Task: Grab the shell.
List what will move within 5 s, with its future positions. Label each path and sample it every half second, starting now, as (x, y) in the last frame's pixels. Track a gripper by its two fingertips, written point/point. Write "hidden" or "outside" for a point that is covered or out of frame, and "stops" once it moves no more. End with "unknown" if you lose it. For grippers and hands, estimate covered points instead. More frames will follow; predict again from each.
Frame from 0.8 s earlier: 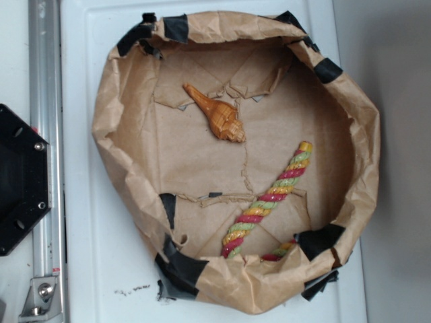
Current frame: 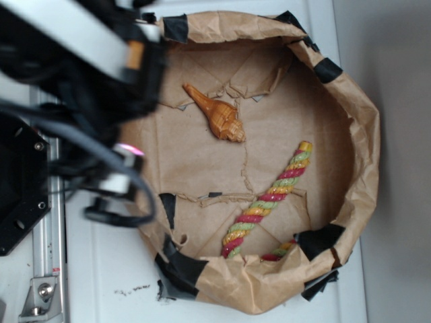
orange spiral seashell: (219, 117) (219, 117) (219, 117) (230, 119) (240, 121) (240, 121) (240, 121) (242, 123) (241, 129) (242, 132) (244, 135)
black robot gripper: (111, 138)/(138, 84) (154, 130)/(181, 86) (197, 122)/(224, 89) (204, 126)/(230, 94) (212, 129)/(236, 98) (220, 132)/(242, 102) (228, 135)/(248, 105) (231, 136)/(249, 110) (232, 142)/(251, 114) (236, 146)/(254, 118) (241, 150)/(257, 121)

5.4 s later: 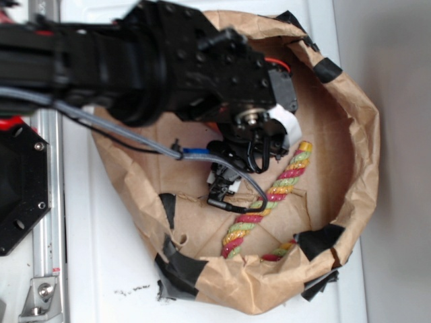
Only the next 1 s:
orange spiral seashell: (245, 137) (245, 131) (244, 125)
black robot gripper: (245, 153)/(260, 123) (251, 149)/(265, 116) (256, 146)/(269, 108)

